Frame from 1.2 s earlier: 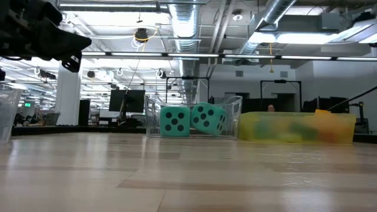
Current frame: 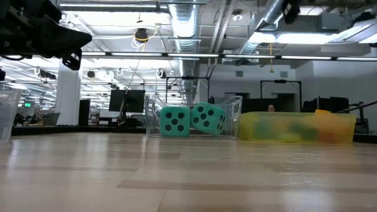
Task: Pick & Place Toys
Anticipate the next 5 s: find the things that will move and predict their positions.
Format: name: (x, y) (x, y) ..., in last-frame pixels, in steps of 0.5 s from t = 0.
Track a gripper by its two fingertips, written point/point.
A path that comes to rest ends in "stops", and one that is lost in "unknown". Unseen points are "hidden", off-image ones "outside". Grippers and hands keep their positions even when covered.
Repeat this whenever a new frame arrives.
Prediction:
robot's right gripper: outside (295, 28)/(295, 28) (304, 47)/(304, 47) (300, 52)/(300, 52) stops

